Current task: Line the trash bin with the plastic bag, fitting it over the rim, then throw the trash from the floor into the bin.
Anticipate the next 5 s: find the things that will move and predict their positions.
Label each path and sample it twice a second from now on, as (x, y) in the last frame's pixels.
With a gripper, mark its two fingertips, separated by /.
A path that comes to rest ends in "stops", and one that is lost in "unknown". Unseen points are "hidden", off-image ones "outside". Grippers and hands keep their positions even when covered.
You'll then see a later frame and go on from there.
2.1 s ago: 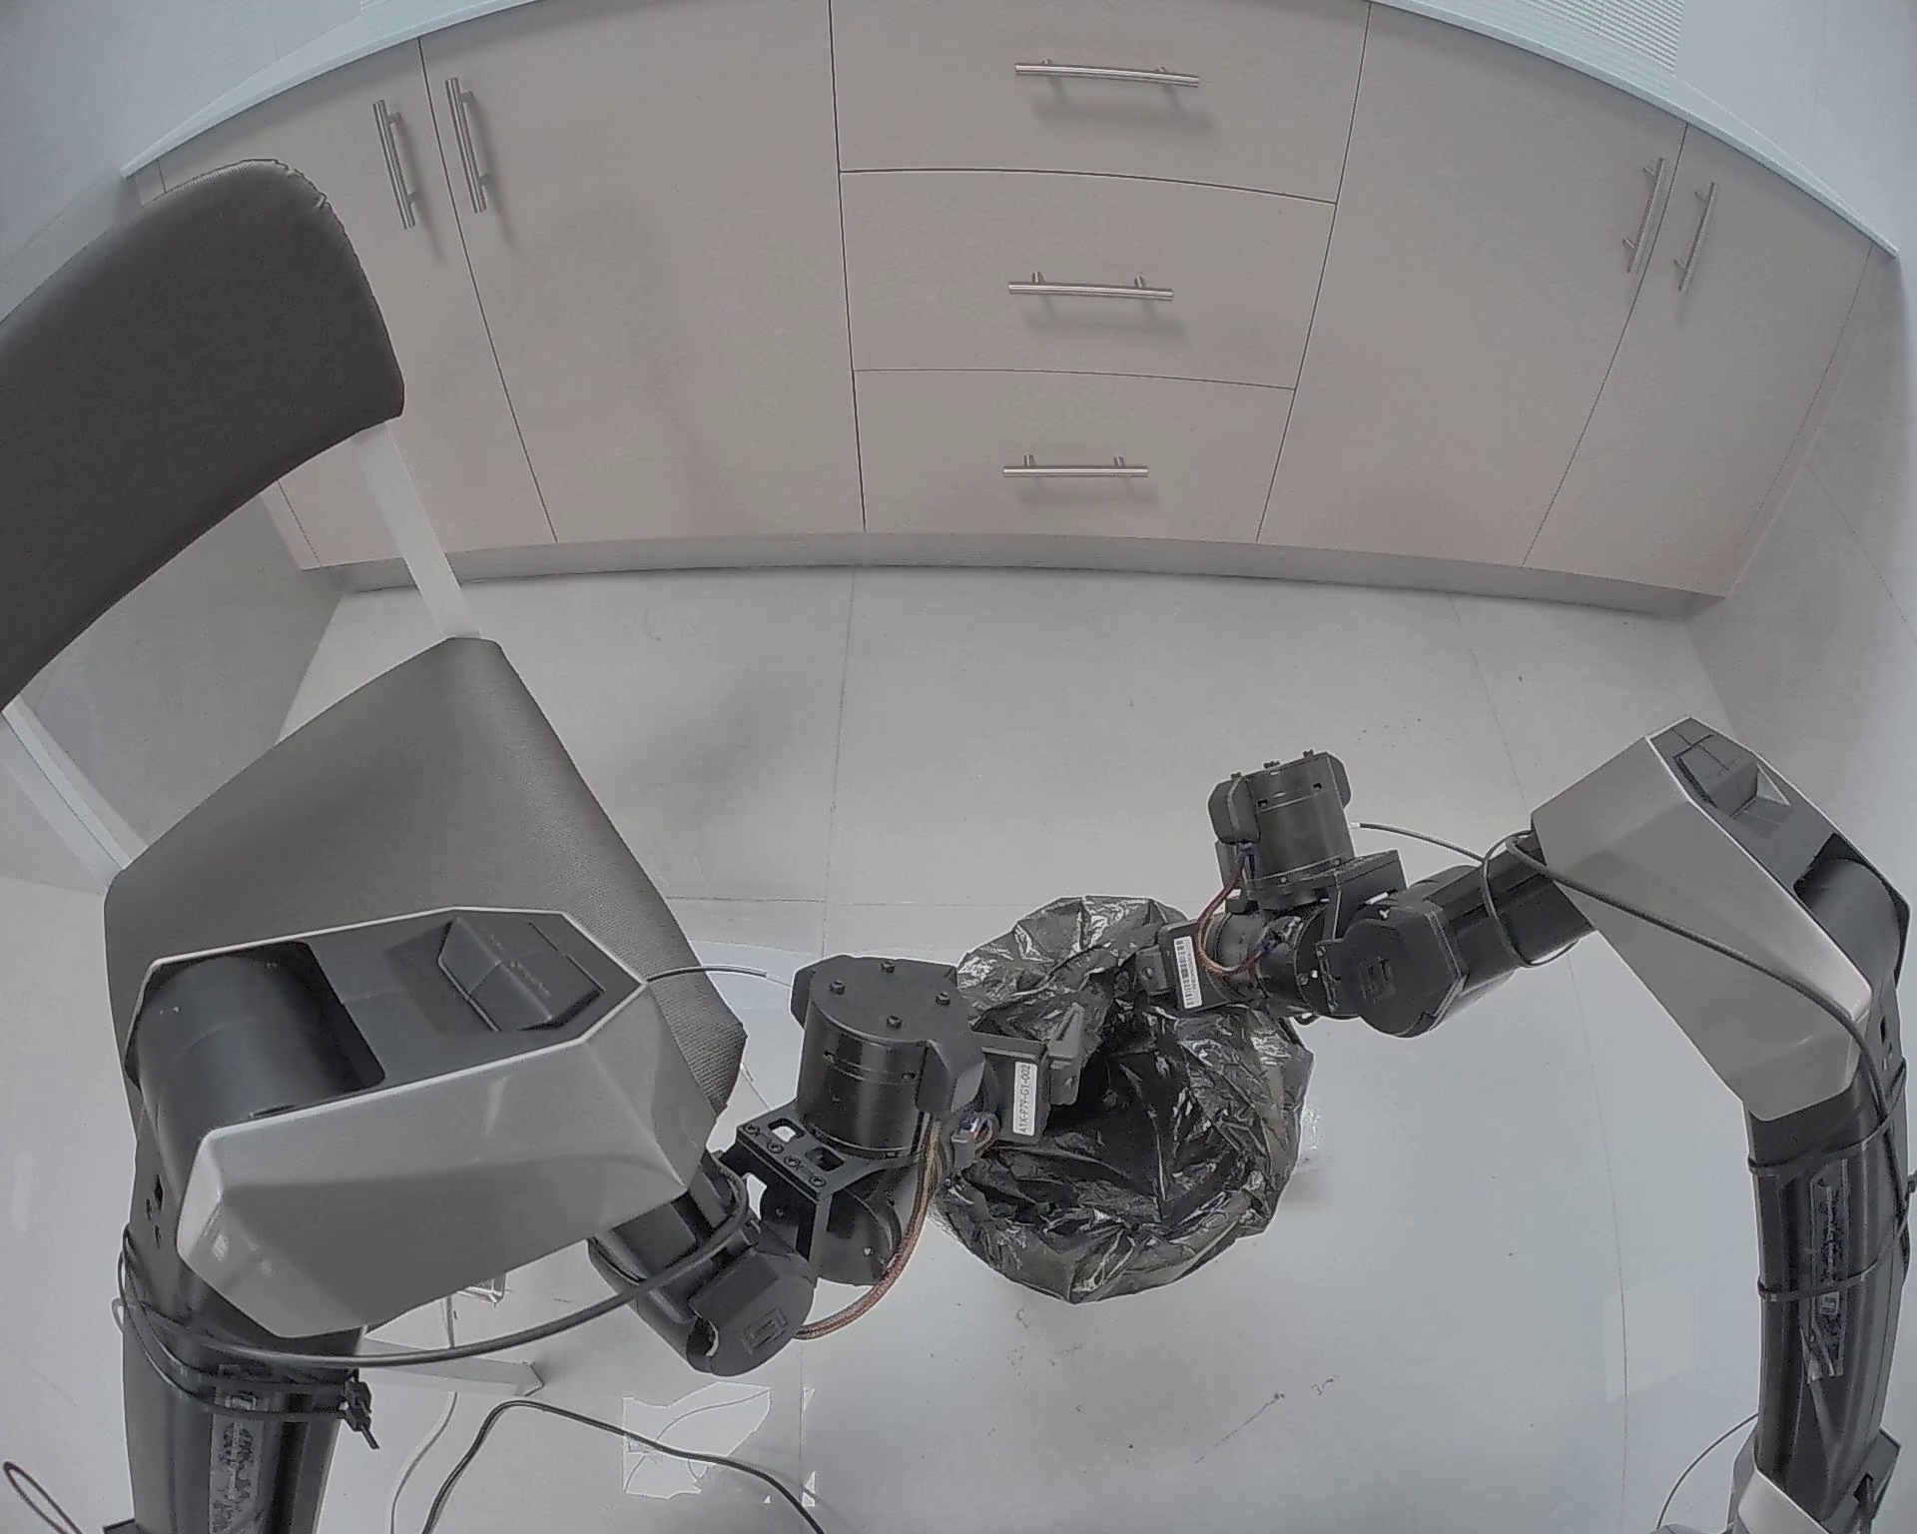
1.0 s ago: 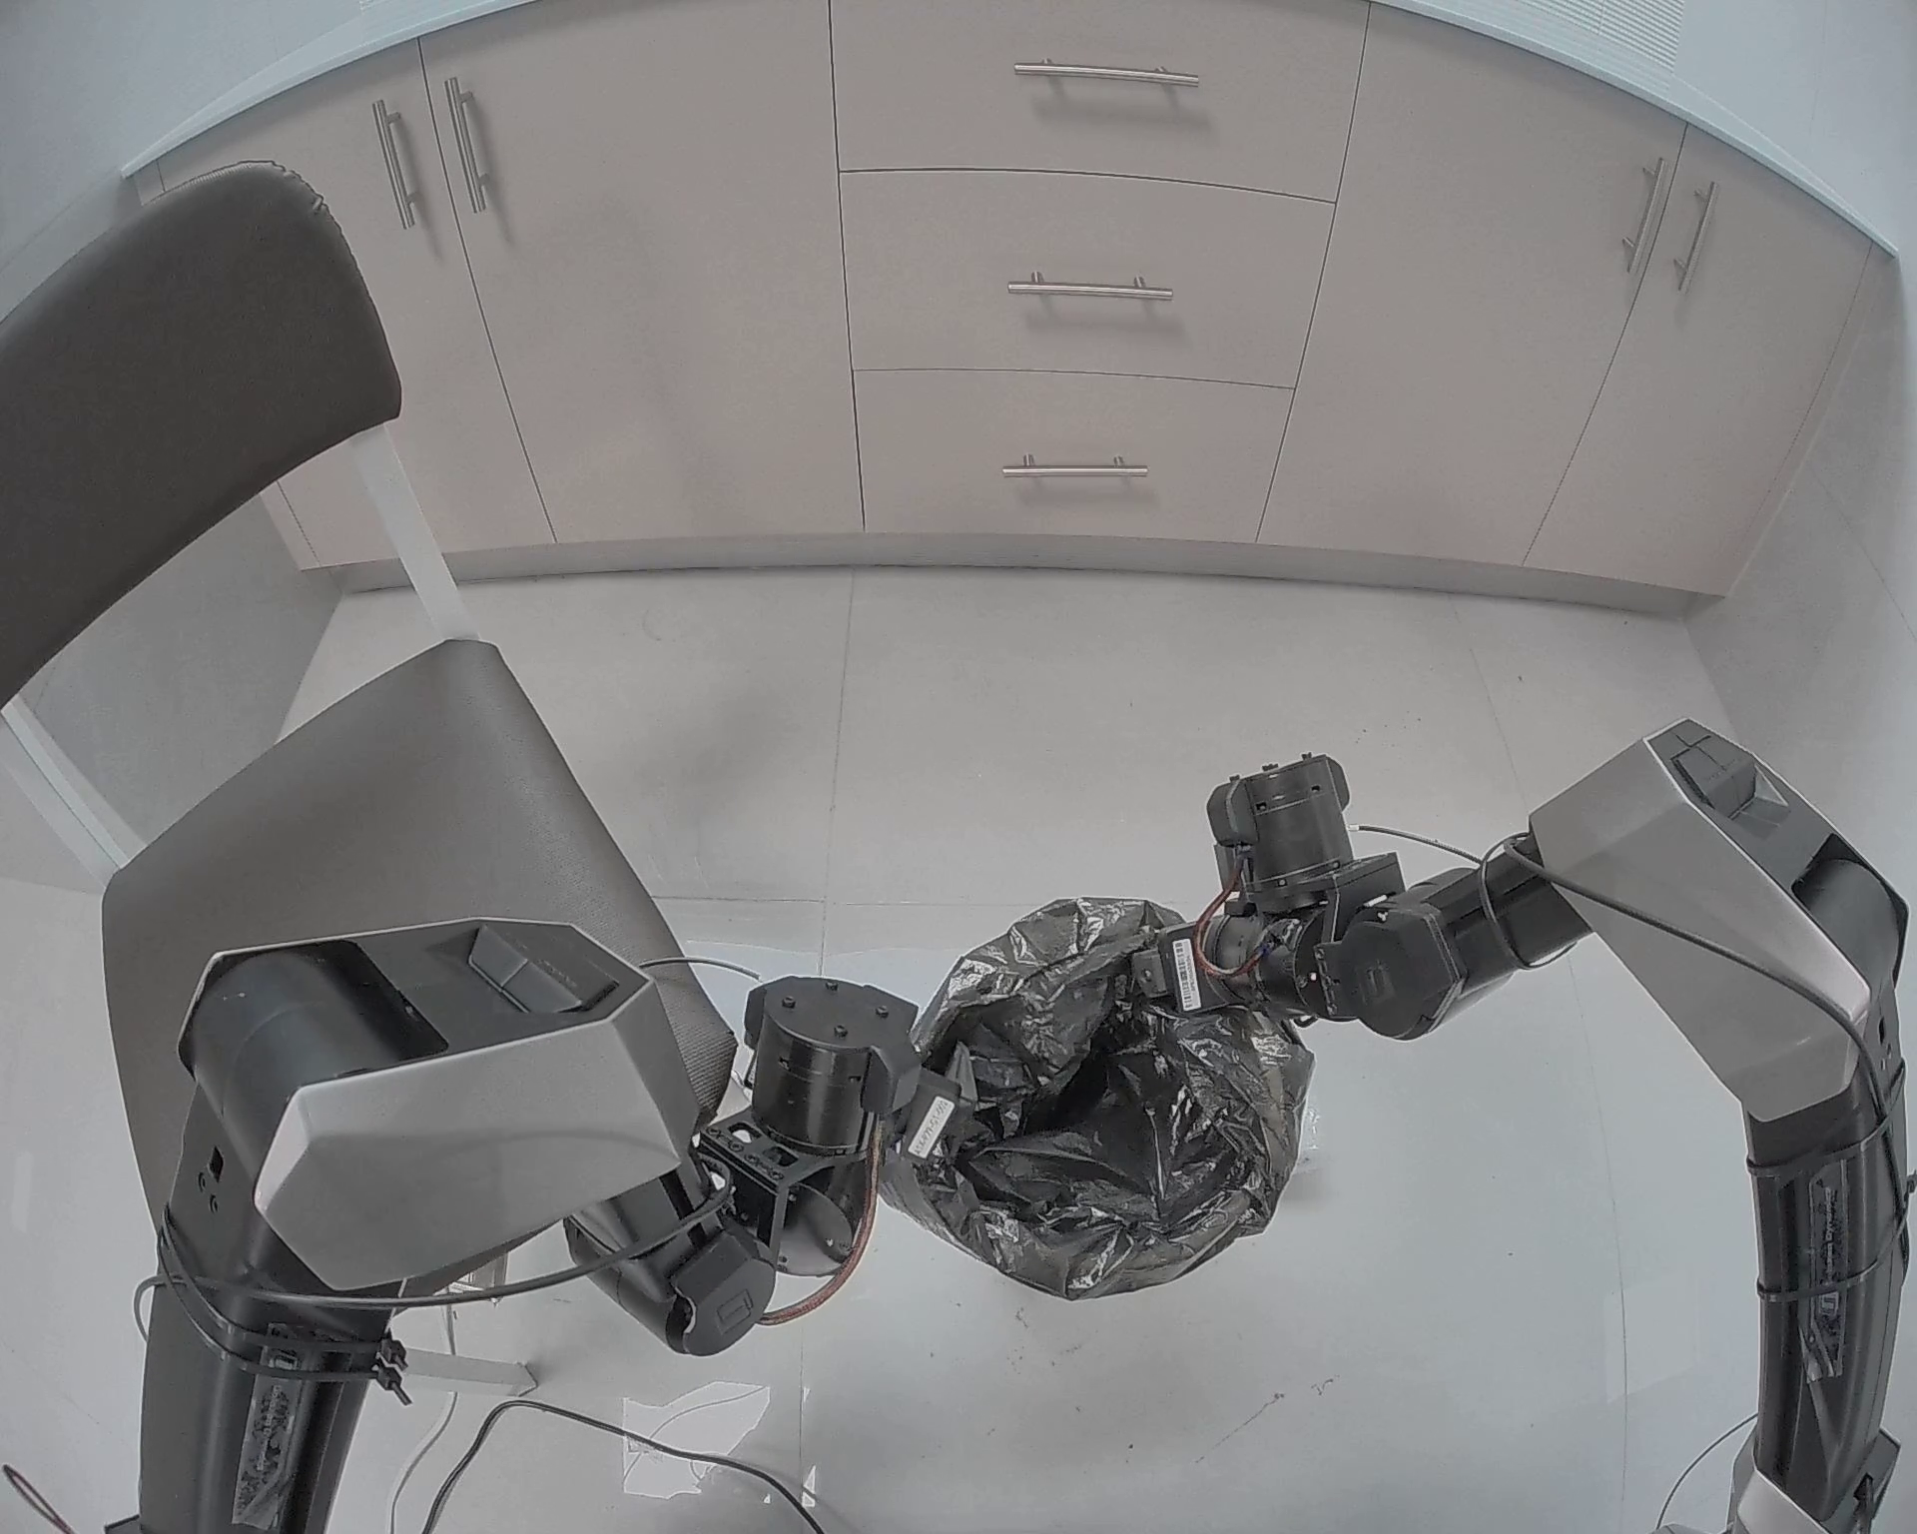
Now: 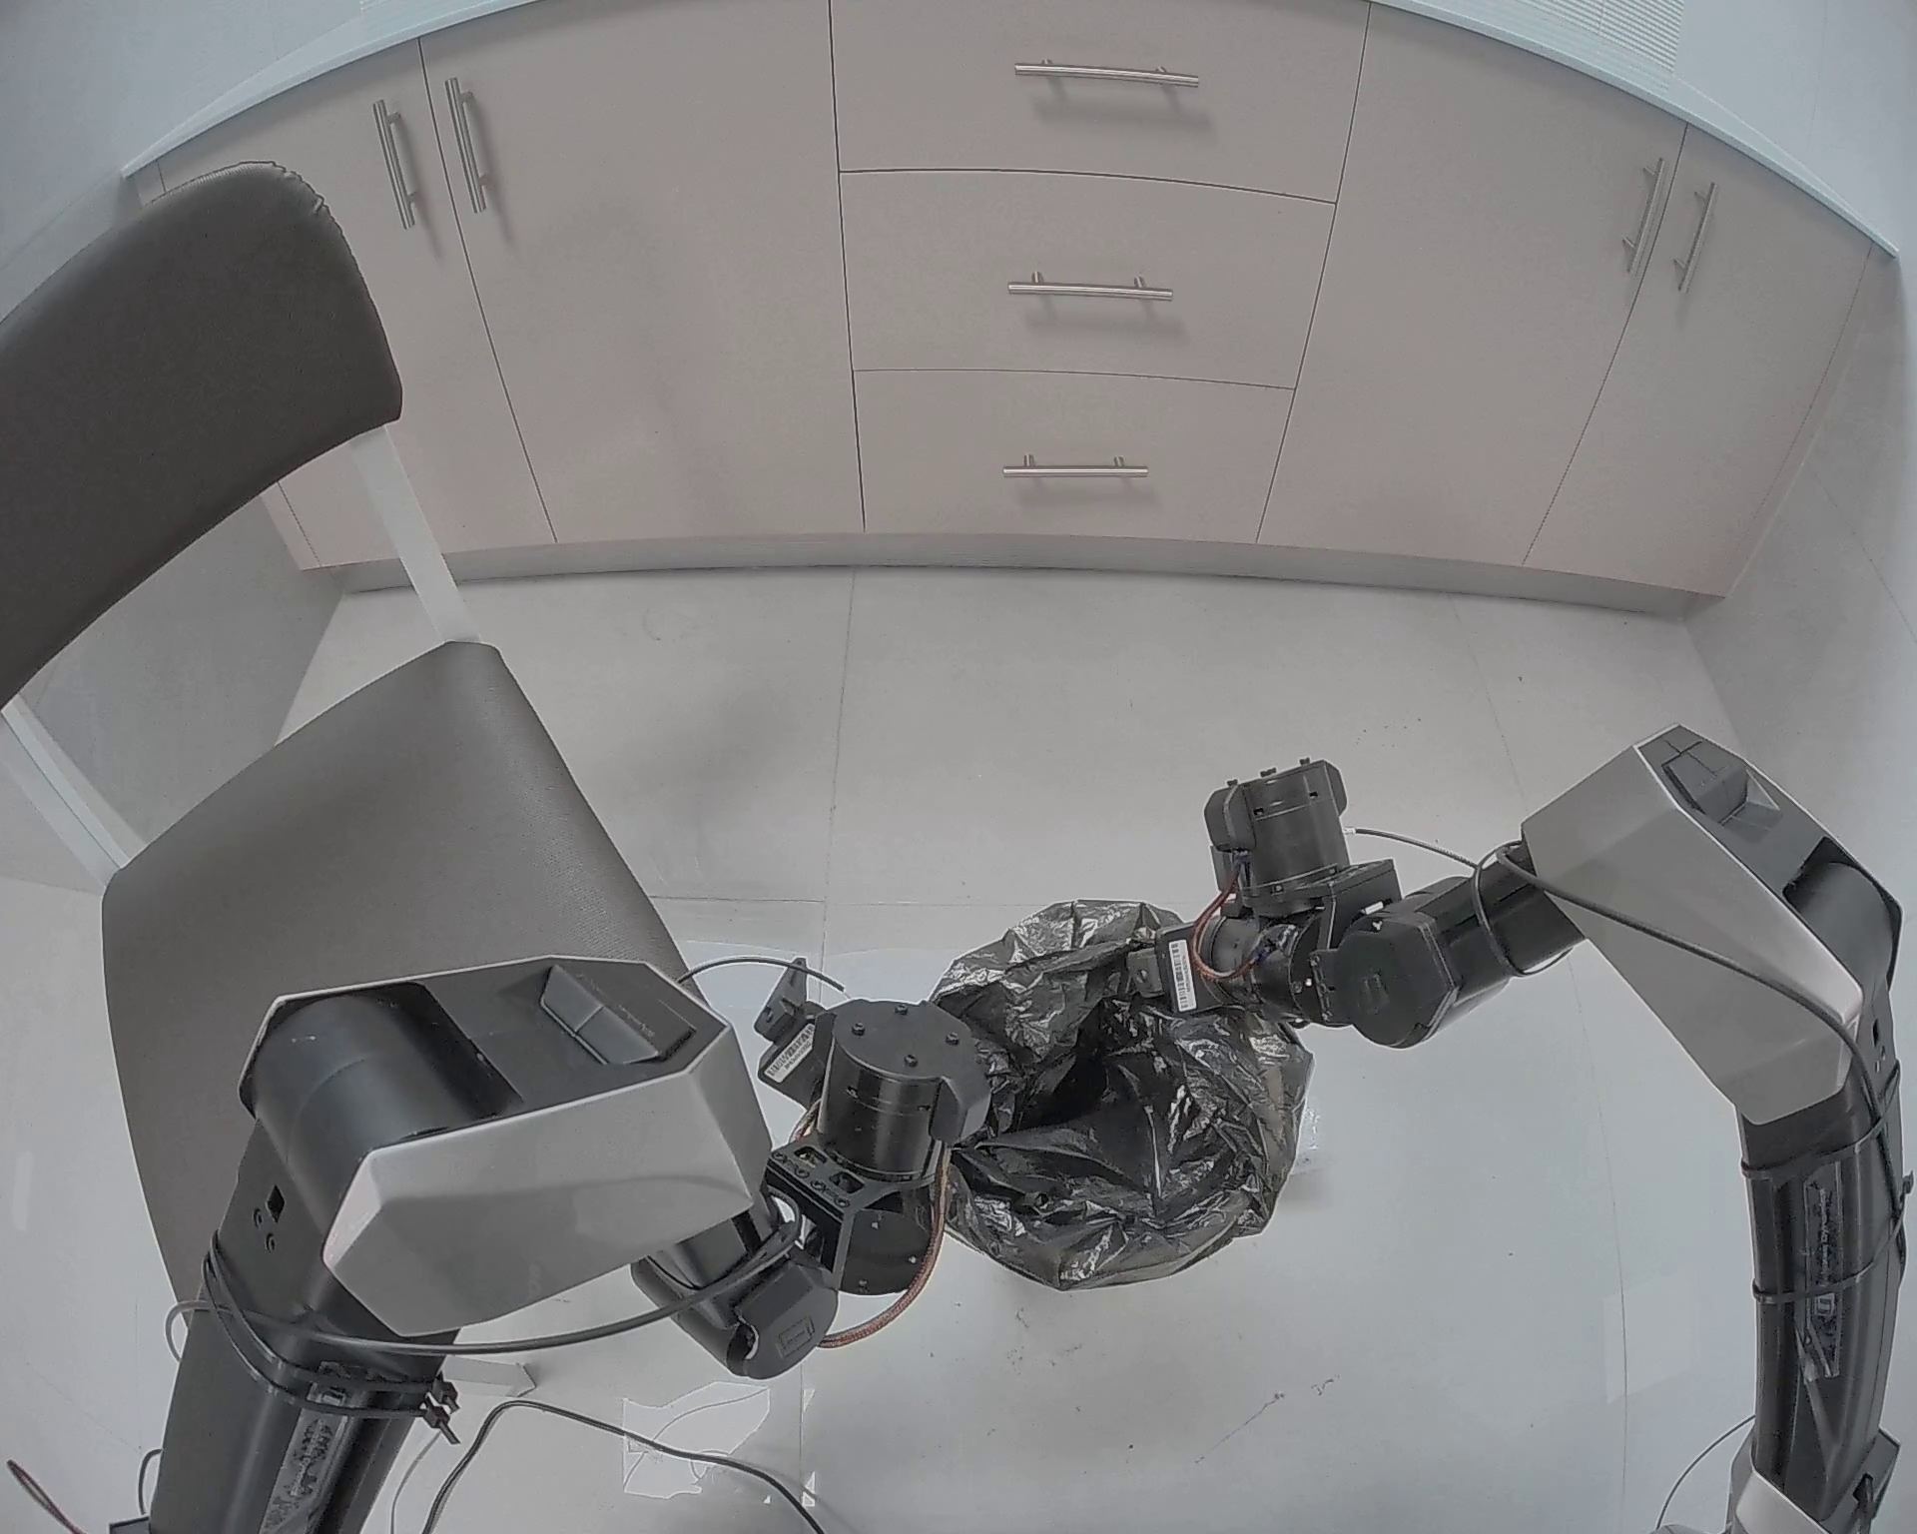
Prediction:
robot's left gripper: (801, 977)/(926, 1056) (810, 973)/(923, 1058) (810, 987)/(913, 1075) (811, 982)/(916, 1066) (869, 967)/(984, 1056) (848, 965)/(965, 1051) (843, 980)/(959, 1067) (843, 997)/(957, 1082) (843, 1011)/(955, 1096) (842, 1007)/(954, 1092) (774, 1000)/(882, 1083)
robot's right gripper: (1144, 960)/(1272, 927) (1142, 965)/(1270, 932) (1141, 964)/(1268, 932) (1144, 973)/(1270, 939) (1133, 983)/(1263, 940) (1113, 957)/(1239, 921) (1110, 900)/(1237, 870) (1111, 882)/(1234, 856) (1104, 905)/(1224, 882) (1108, 917)/(1230, 891) (1138, 938)/(1273, 919)

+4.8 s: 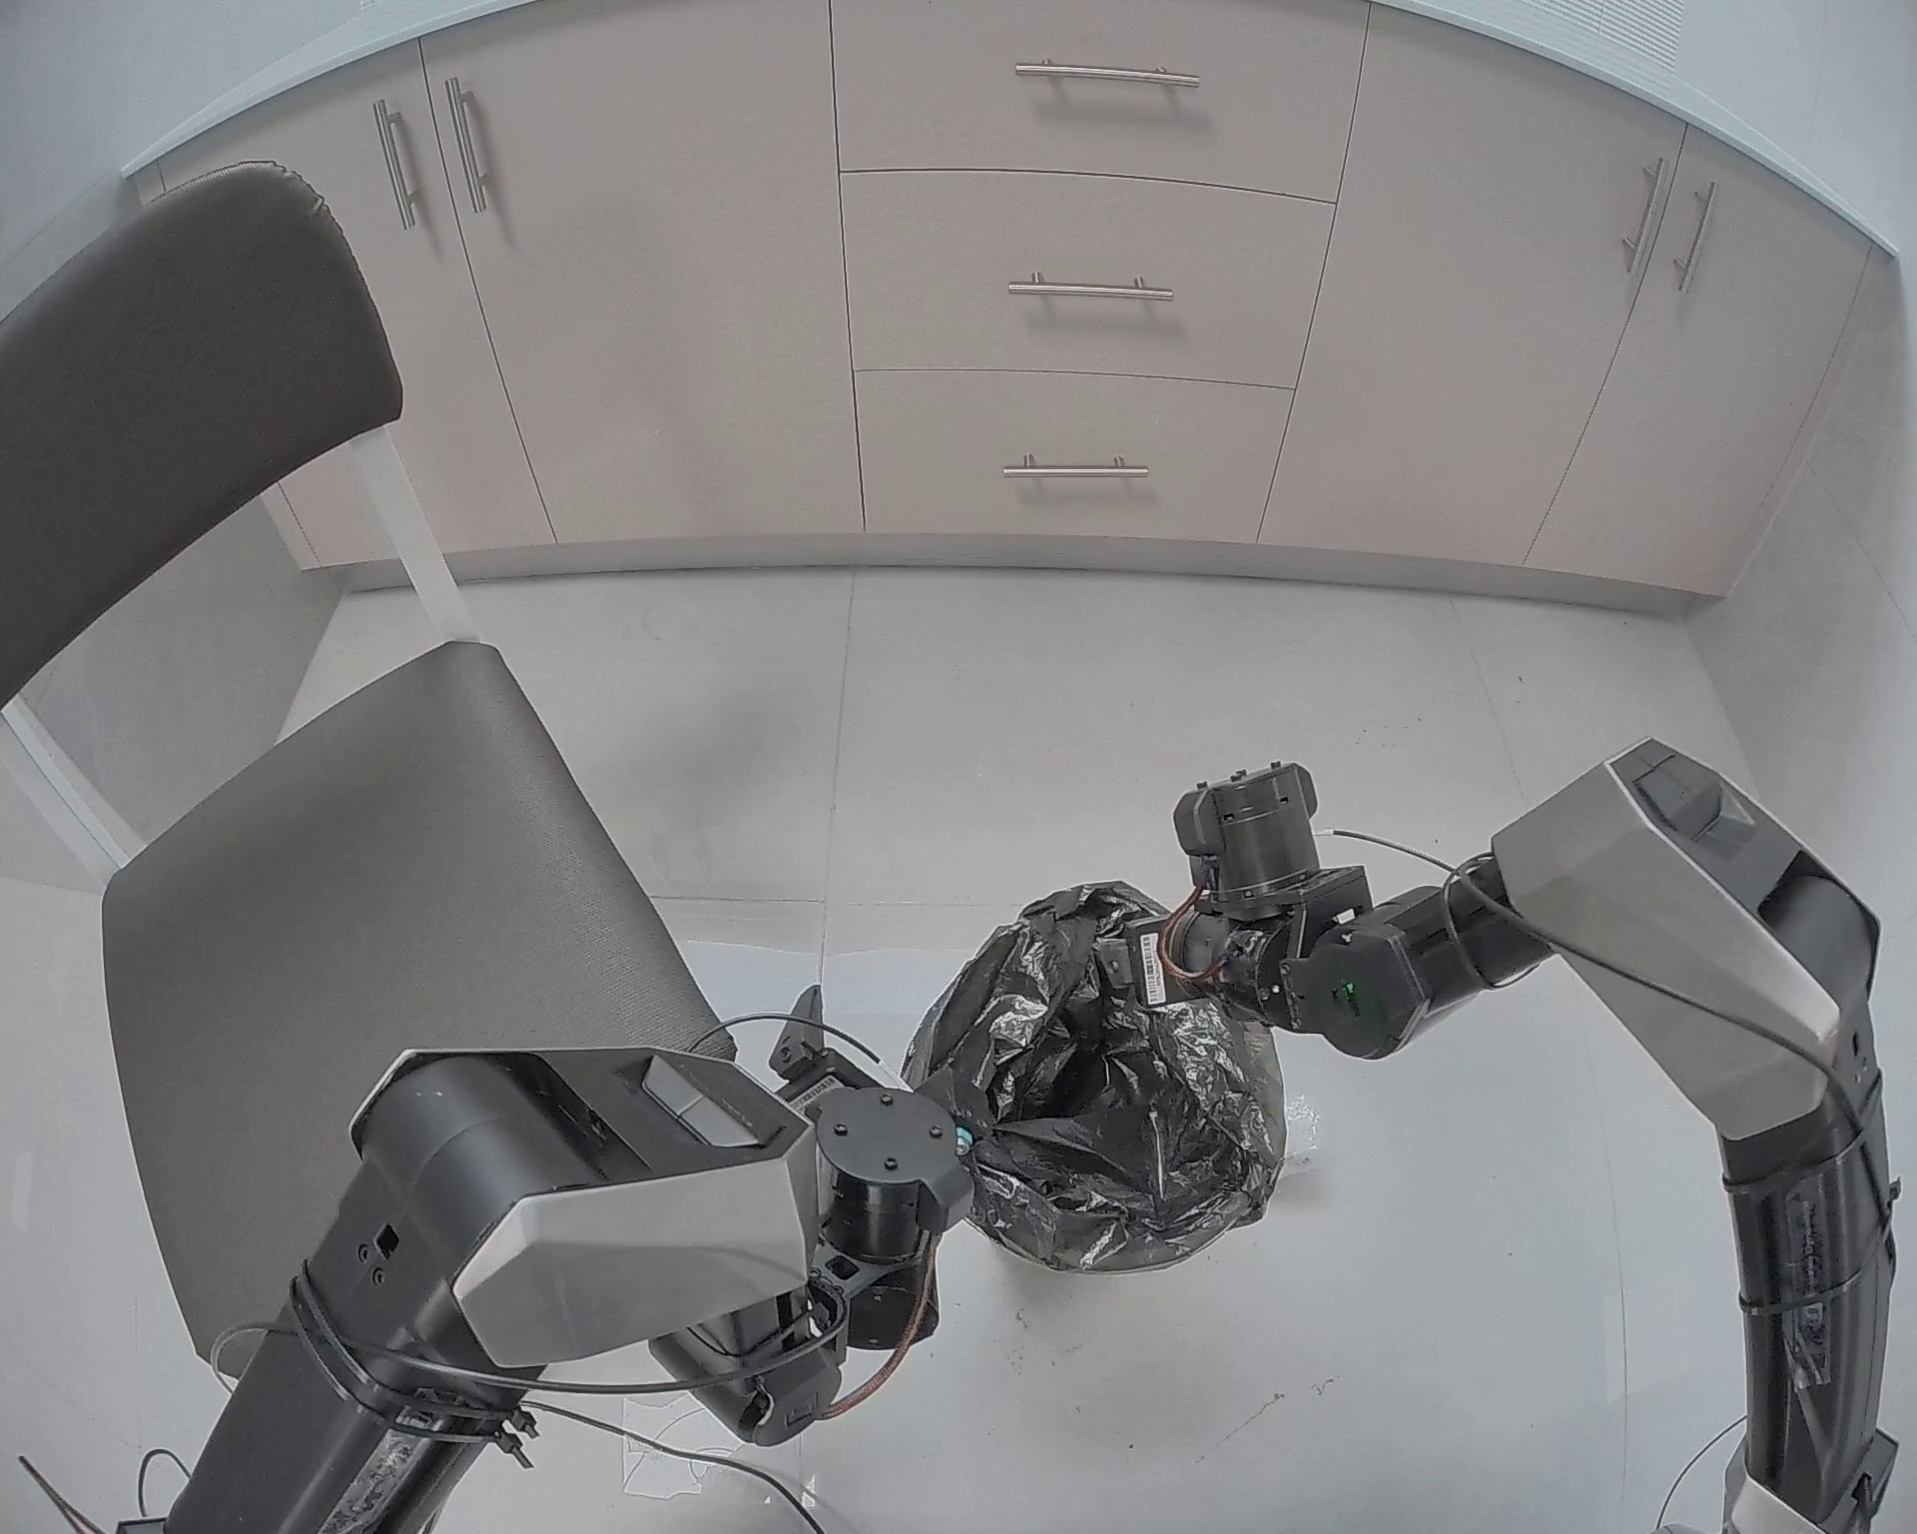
robot's left gripper: (812, 1003)/(923, 1087) (755, 1007)/(860, 1091) (784, 1021)/(886, 1102) (813, 1026)/(914, 1109) (819, 944)/(962, 1020) (612, 745)/(800, 741) (523, 686)/(719, 655) (526, 700)/(721, 674) (552, 724)/(747, 705) stops
robot's right gripper: (1120, 947)/(1250, 920) (1148, 917)/(1287, 902) (1154, 931)/(1291, 917) (1147, 939)/(1285, 924) (1081, 945)/(1221, 916) (1013, 961)/(1147, 922) (993, 954)/(1121, 914) (1013, 929)/(1135, 895) (1042, 920)/(1161, 891) (1016, 859)/(1146, 831) (910, 1092)/(1050, 1036)

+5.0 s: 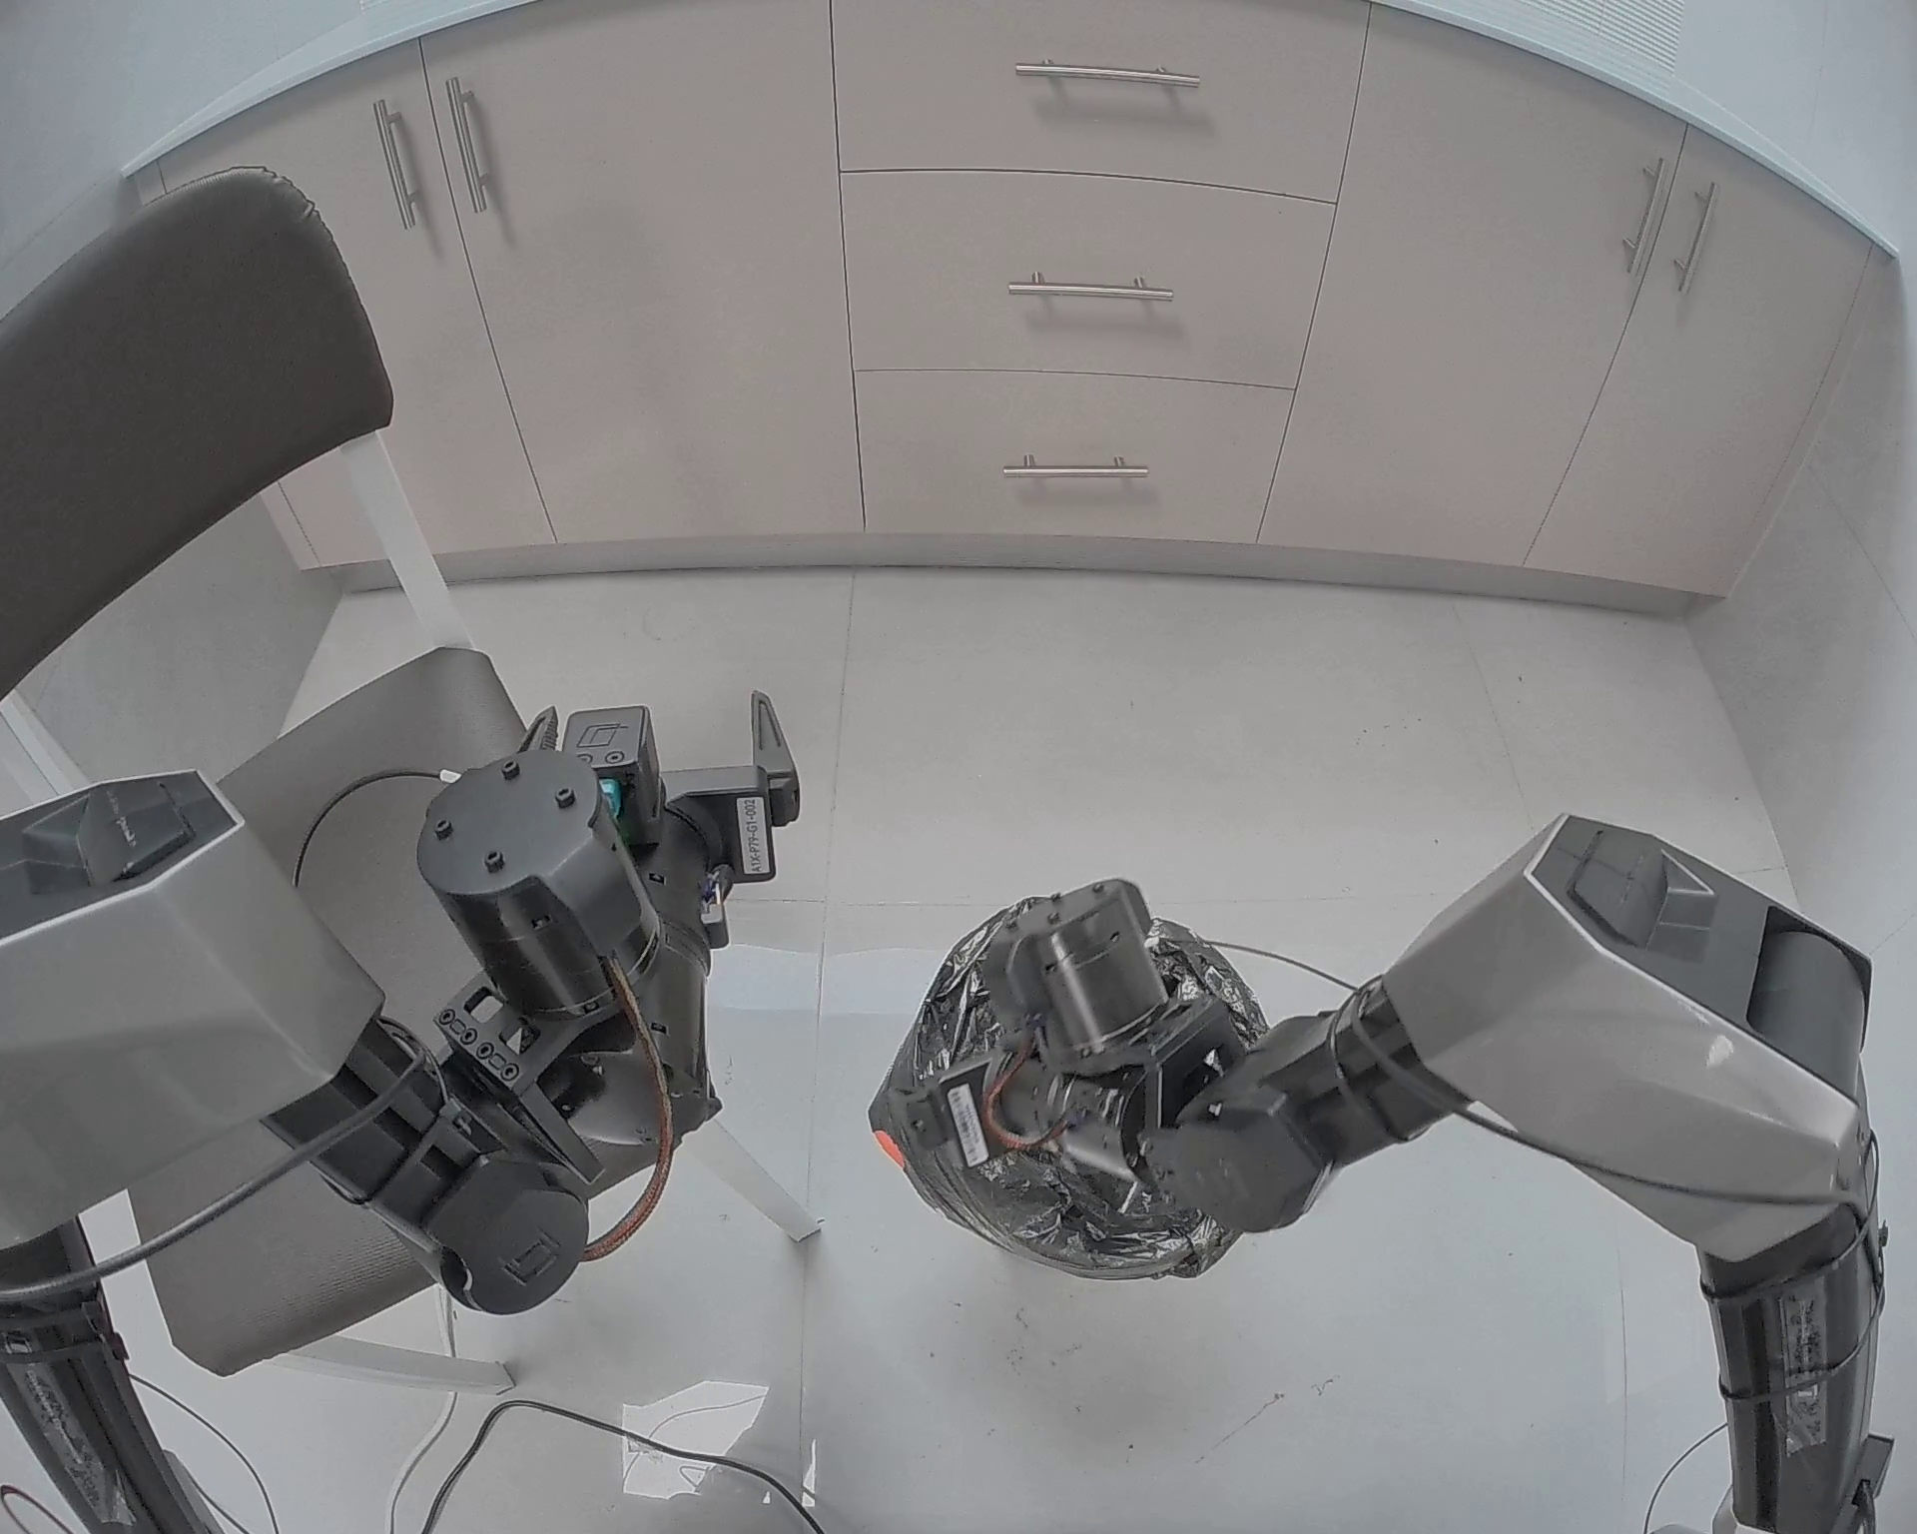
robot's left gripper: (556, 734)/(750, 719) (556, 737)/(749, 723) (562, 746)/(754, 734) (564, 749)/(755, 736) (566, 752)/(757, 740) (567, 753)/(758, 742) stops
robot's right gripper: (910, 1092)/(1050, 1036) (882, 1201)/(1018, 1137) (871, 1213)/(1002, 1150) (842, 1242)/(971, 1176) (826, 1267)/(954, 1197) (826, 1265)/(952, 1197) (818, 1243)/(943, 1182) (804, 1245)/(938, 1195) (840, 1120)/(981, 1080) (840, 1070)/(976, 1036) (826, 1073)/(958, 1035)

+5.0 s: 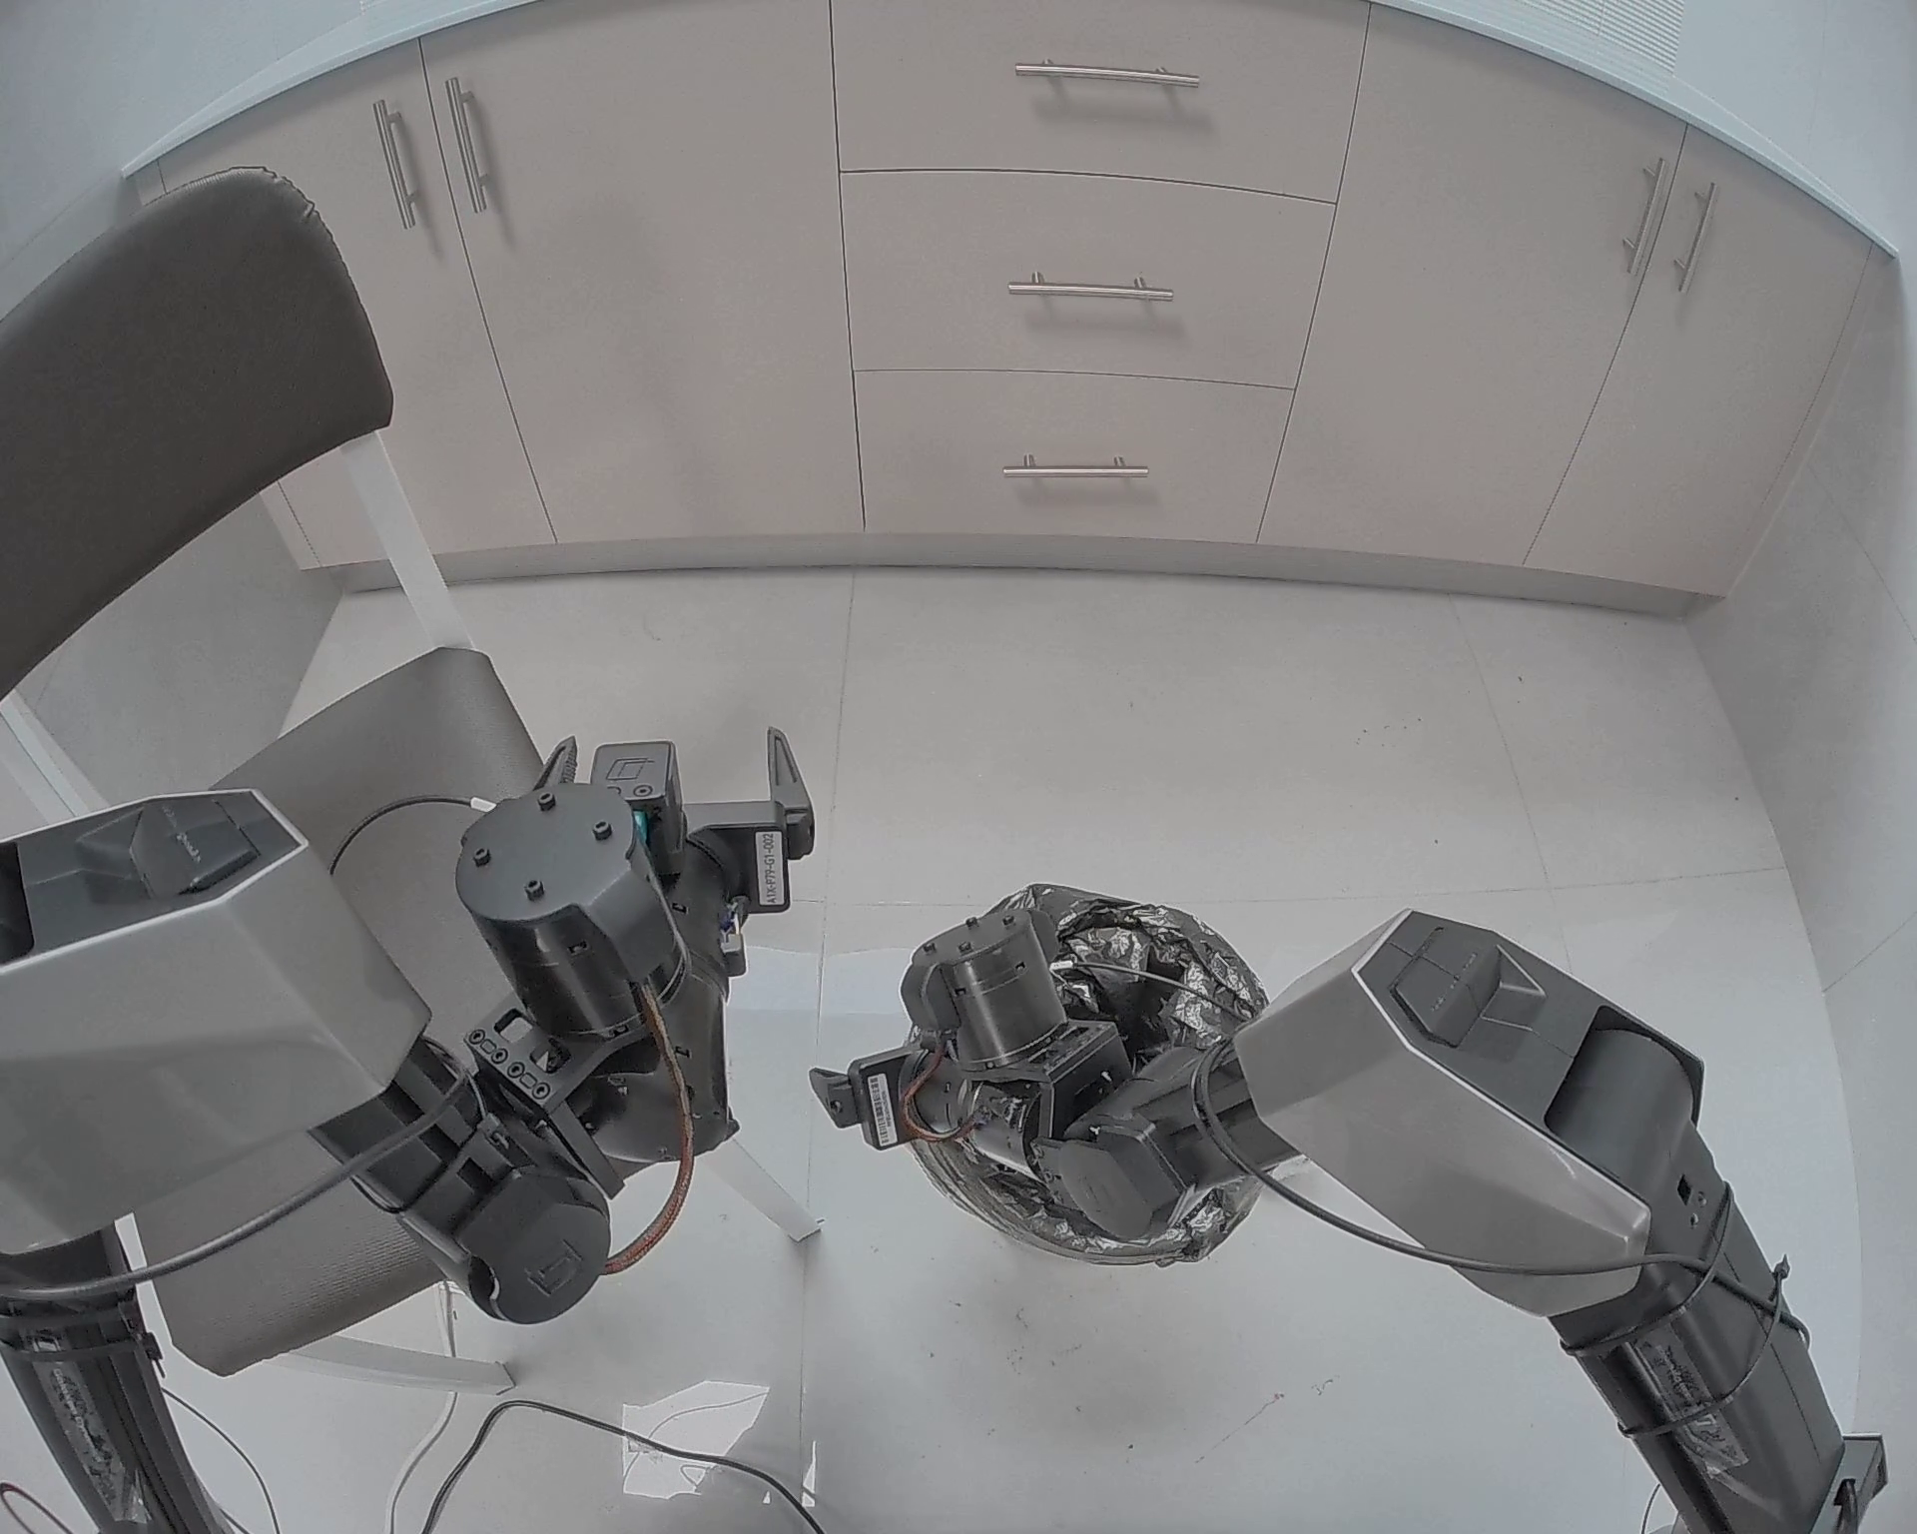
black plastic bag: (1087, 1076) (1087, 1076) (1087, 1076) (1119, 1095) (1134, 1103) stops
round trash bin: (1084, 1082) (1084, 1082) (1084, 1082) (1118, 1099) (1134, 1106) stops
robot's right gripper: (826, 1073)/(958, 1035) (805, 1065)/(935, 1027) (794, 1067)/(921, 1027) (802, 1102)/(925, 1061) (812, 1100)/(936, 1061) (800, 1116)/(946, 1090) (1002, 967)/(1147, 954) (1142, 917)/(1271, 908) (1167, 938)/(1295, 926) (1206, 924)/(1330, 917) (1235, 915)/(1355, 912)

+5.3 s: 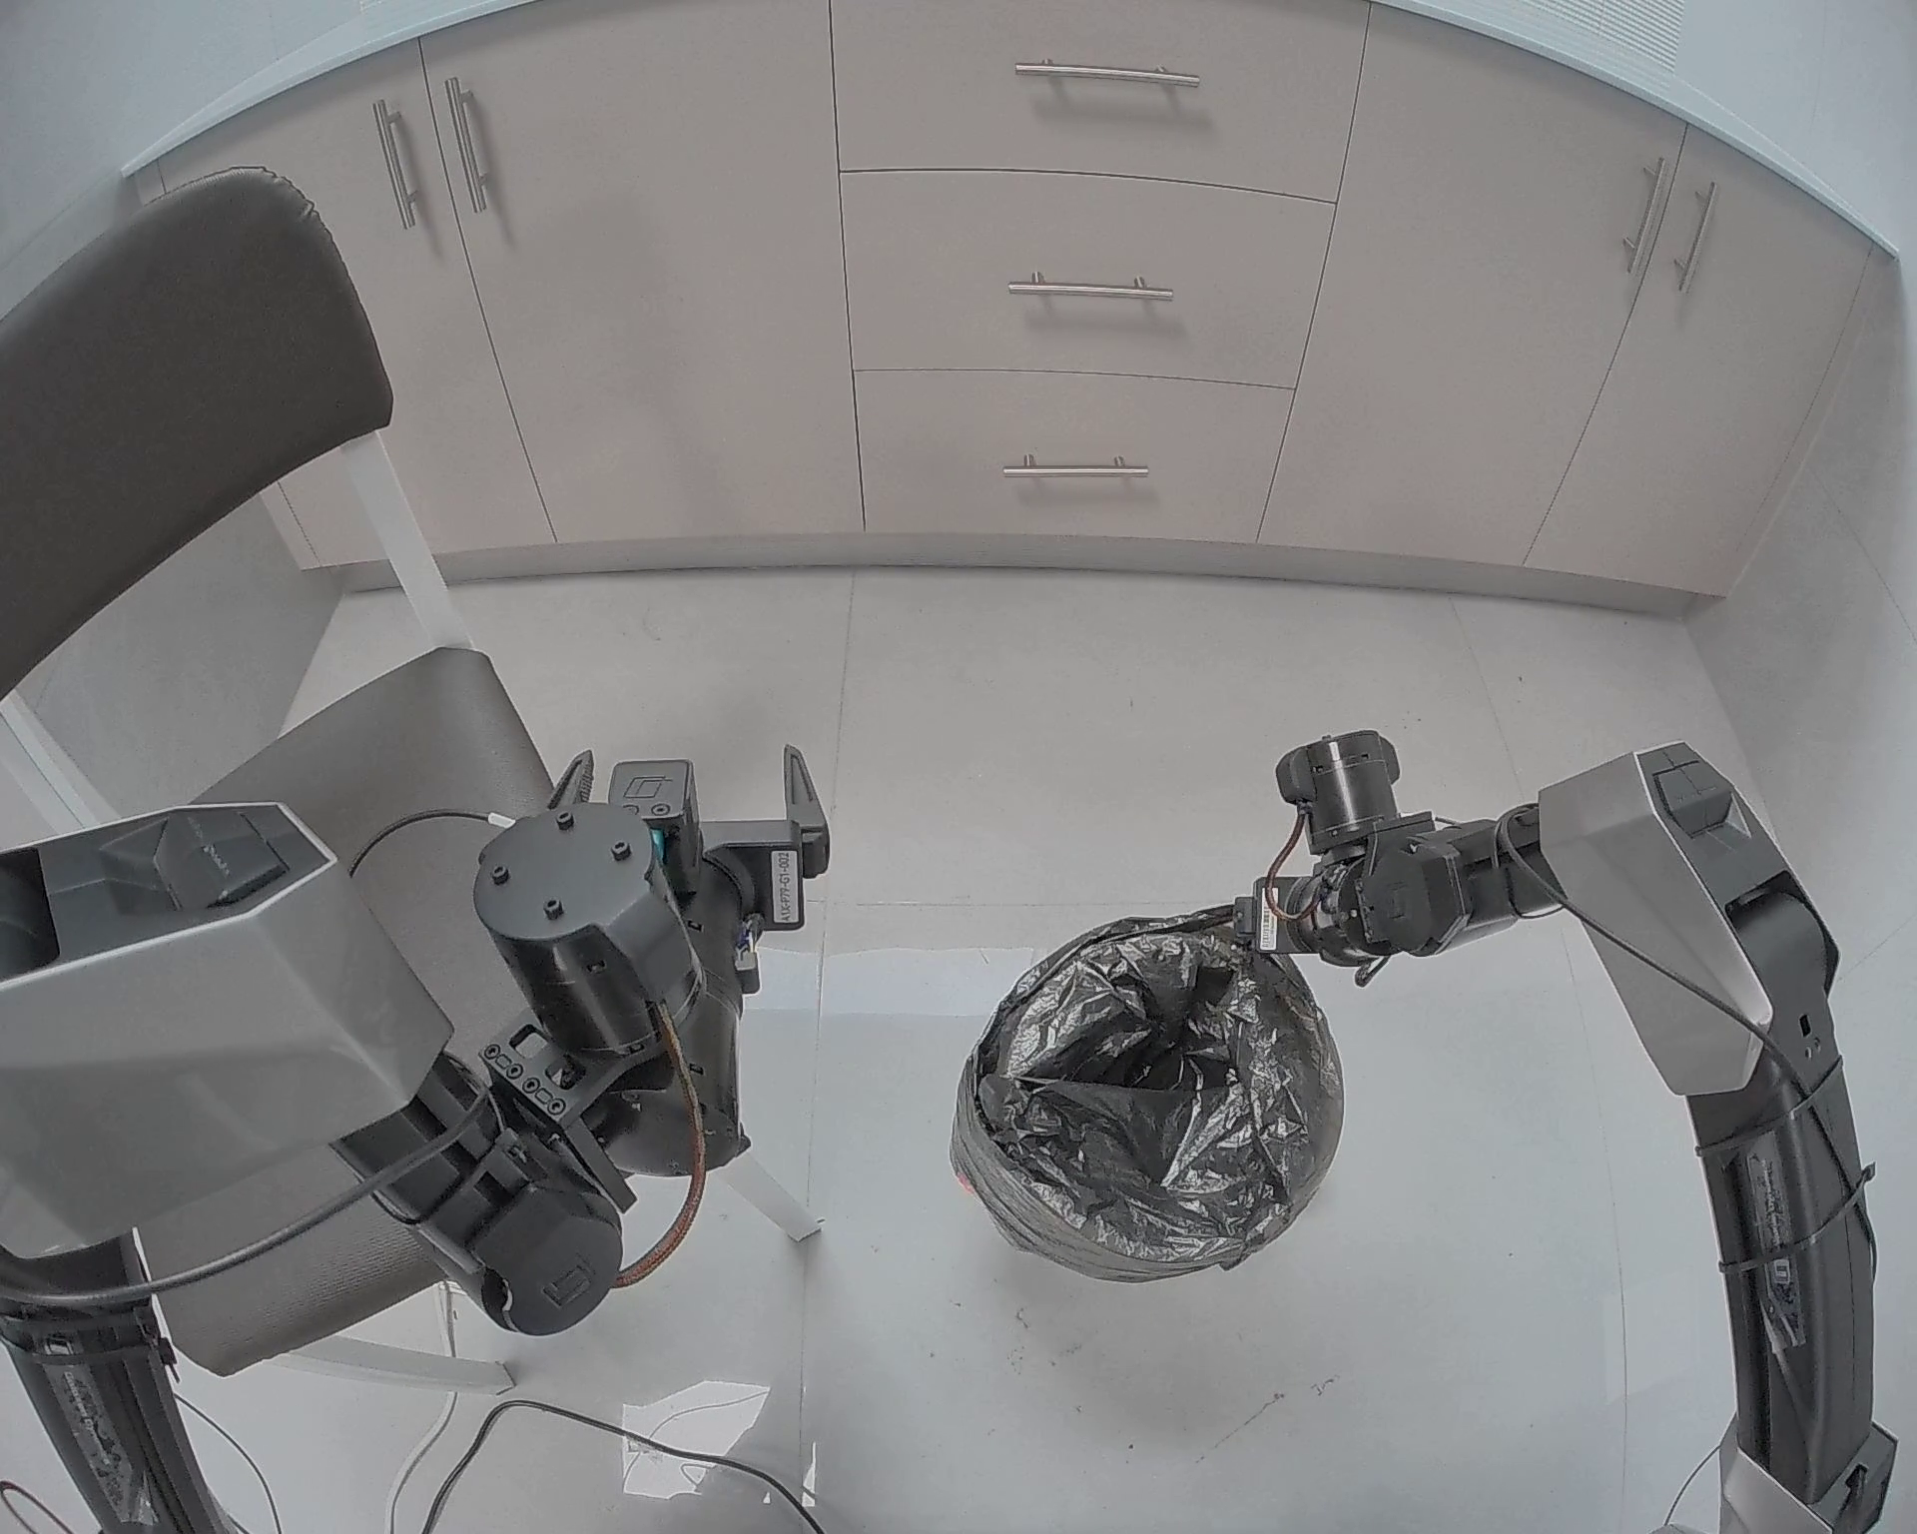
black plastic bag: (1150, 1097) (1147, 1103) (1159, 1100) (1159, 1097) (1133, 1135) (1121, 1149) stops
round trash bin: (1147, 1106) (1147, 1106) (1156, 1106) (1159, 1101) (1133, 1138) (1121, 1152) stops
robot's left gripper: (592, 776)/(782, 771) (594, 779)/(783, 774) (595, 780)/(784, 775) (599, 787)/(787, 783) (601, 791)/(789, 788) (601, 791)/(788, 789) (601, 790)/(788, 788) (601, 790)/(788, 787) (607, 804)/(793, 804) (617, 820)/(800, 823) (622, 824)/(806, 828)
robot's right gripper: (1254, 919)/(1371, 918) (1257, 932)/(1369, 934) (1272, 915)/(1383, 922) (1275, 914)/(1384, 924) (1188, 964)/(1302, 958) (1194, 961)/(1308, 957) (1216, 962)/(1335, 955) (1238, 902)/(1352, 898) (1244, 1025)/(1349, 1010) (1284, 1177)/(1383, 1156) (1285, 1192)/(1384, 1169)

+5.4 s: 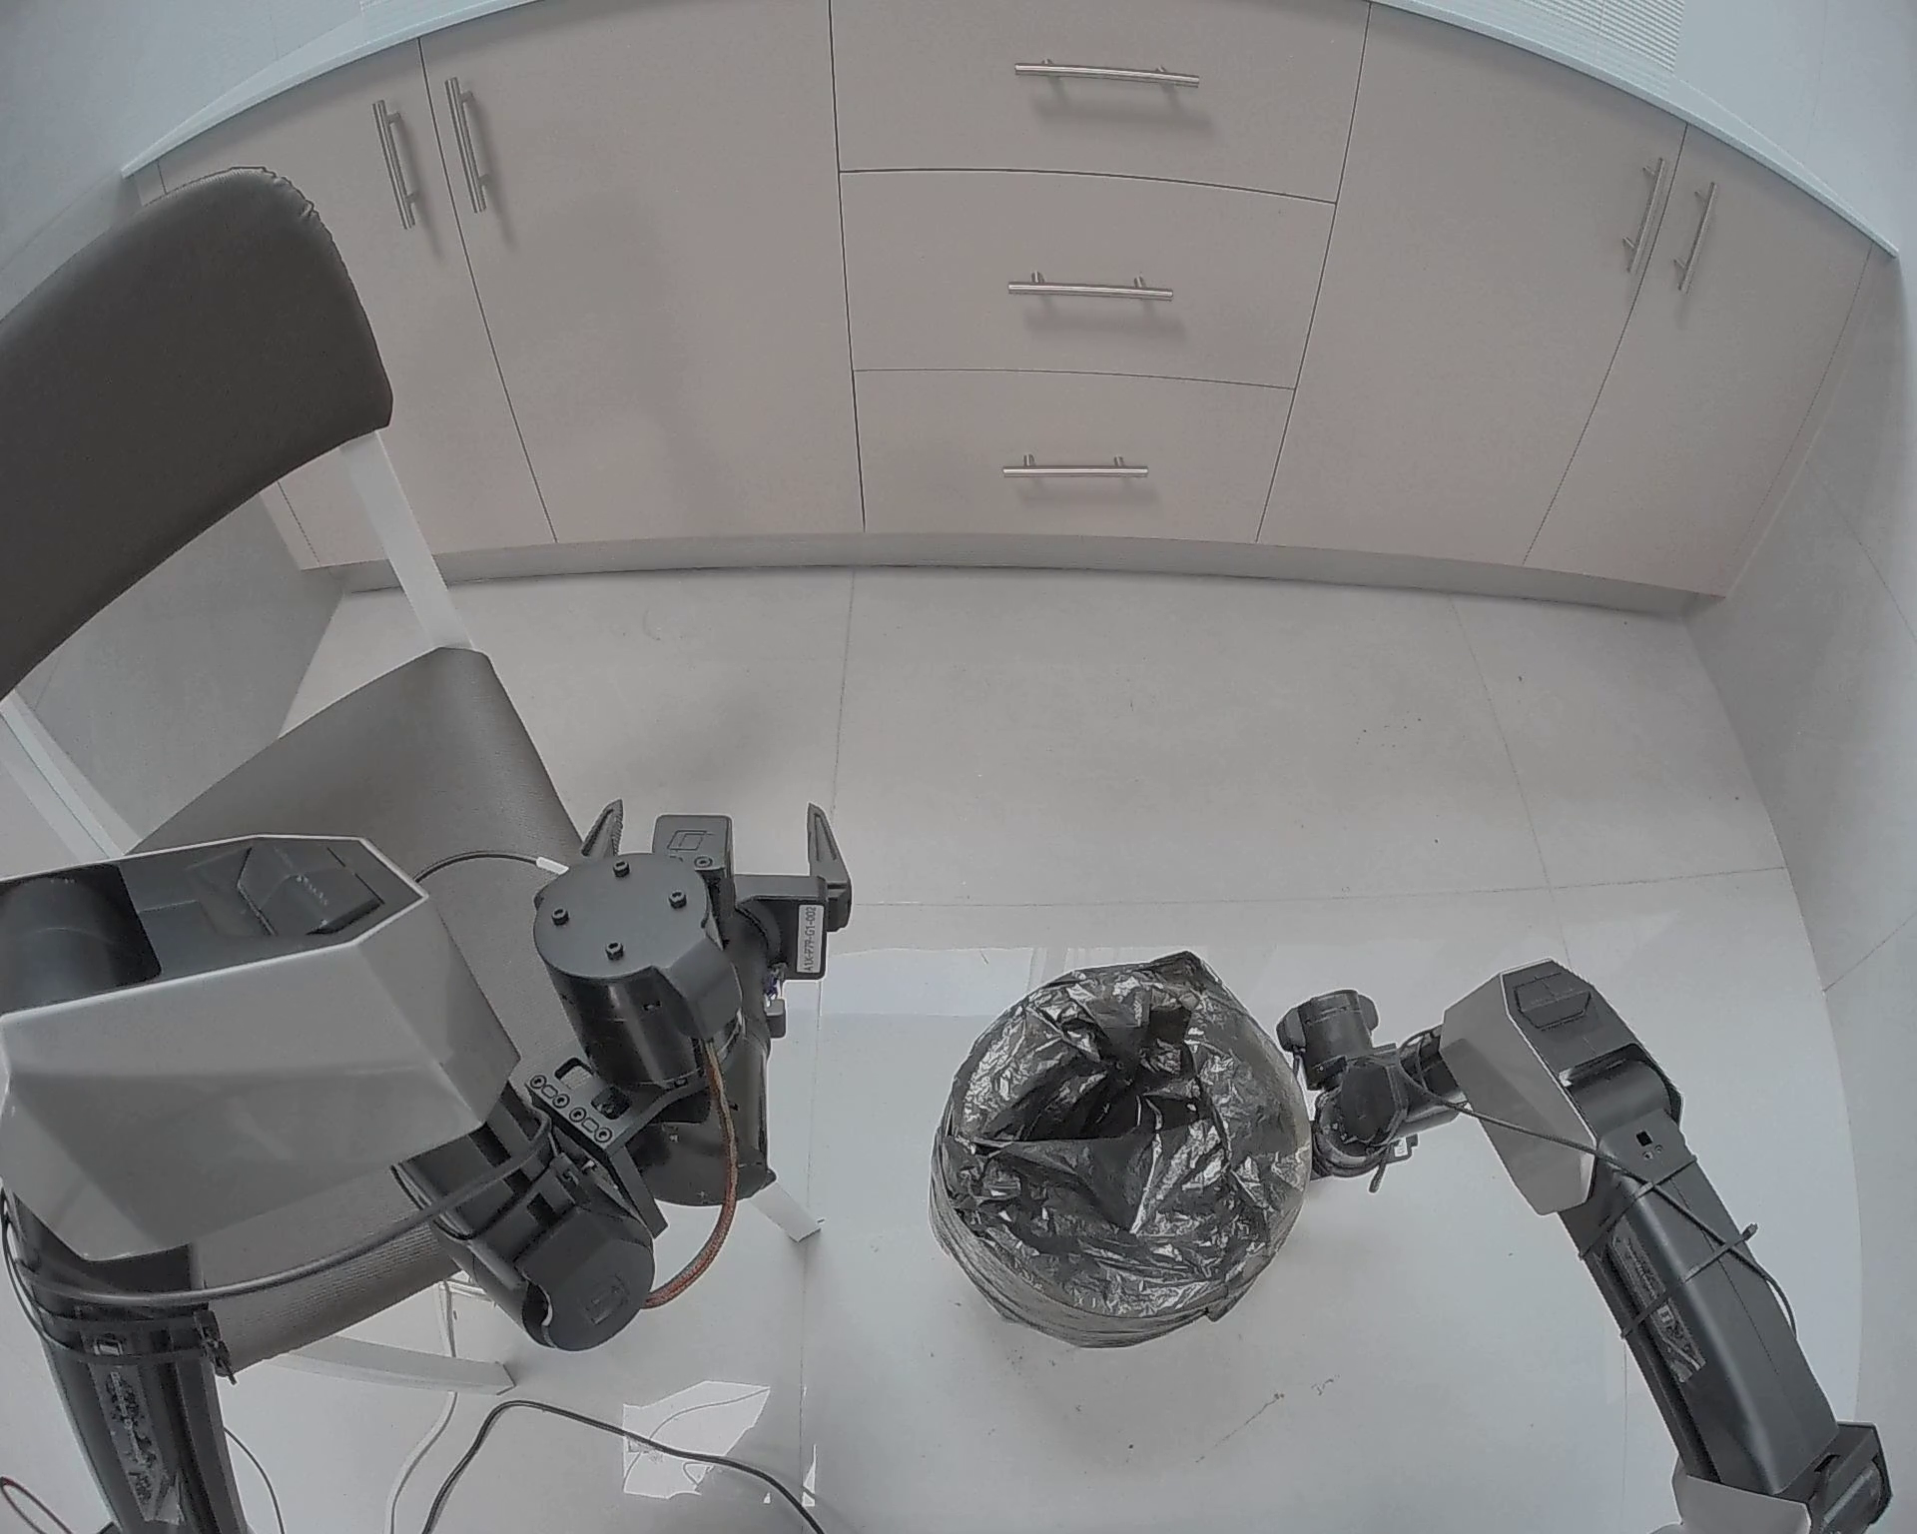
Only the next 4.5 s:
crumpled white paper: hidden hidden hidden hidden hidden (1388, 999) (1338, 921) (1212, 996) (1156, 1103) (1147, 1139)
robot's left gripper: (622, 825)/(805, 828) (623, 825)/(806, 829) (623, 826)/(806, 830) (624, 828)/(806, 833) (621, 823)/(805, 827) (604, 798)/(792, 797) (601, 792)/(793, 794) (608, 798)/(810, 811) stops
robot's right gripper: (1292, 1166)/(1390, 1144) (1267, 1156)/(1366, 1131) (1245, 1143)/(1340, 1106) (1292, 1129)/(1316, 1119) (1314, 1125)/(1344, 1112) (1400, 982)/(1433, 967) (1300, 882)/(1339, 857) (1171, 966)/(1211, 936) (1106, 1099)/(1143, 1069) (1075, 1157)/(1174, 1076)

